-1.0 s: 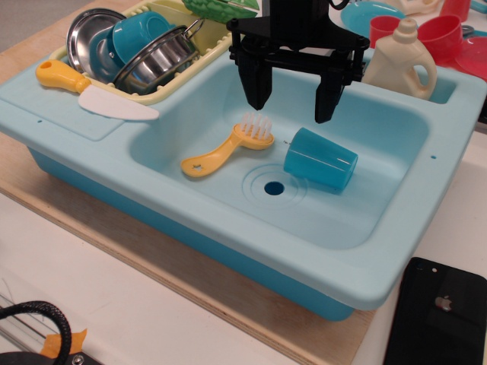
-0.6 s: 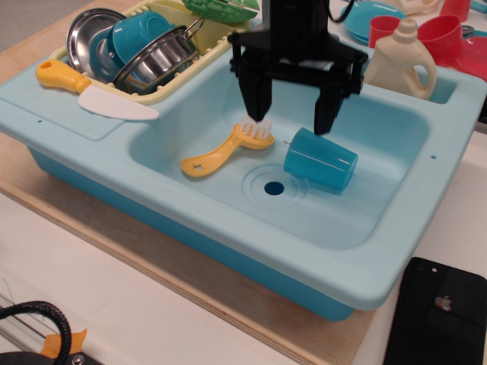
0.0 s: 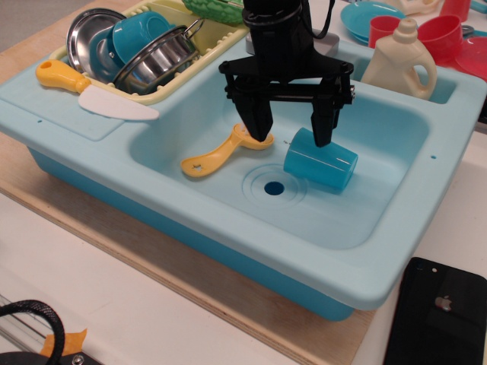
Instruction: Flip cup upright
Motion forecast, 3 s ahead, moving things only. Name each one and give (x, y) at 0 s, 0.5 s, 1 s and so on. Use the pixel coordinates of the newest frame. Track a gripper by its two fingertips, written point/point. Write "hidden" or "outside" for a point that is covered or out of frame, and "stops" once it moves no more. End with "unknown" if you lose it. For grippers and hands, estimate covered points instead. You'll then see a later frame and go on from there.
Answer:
teal plastic cup: (320, 160) (320, 159) (323, 156) (323, 151) (300, 151) (302, 131) (313, 136)
black robot gripper: (261, 141)/(322, 146) (273, 146)/(329, 146) (288, 155)/(340, 152) (306, 140)/(340, 142) (307, 141)/(324, 147) (313, 134)/(327, 140) (318, 139)/(339, 151)

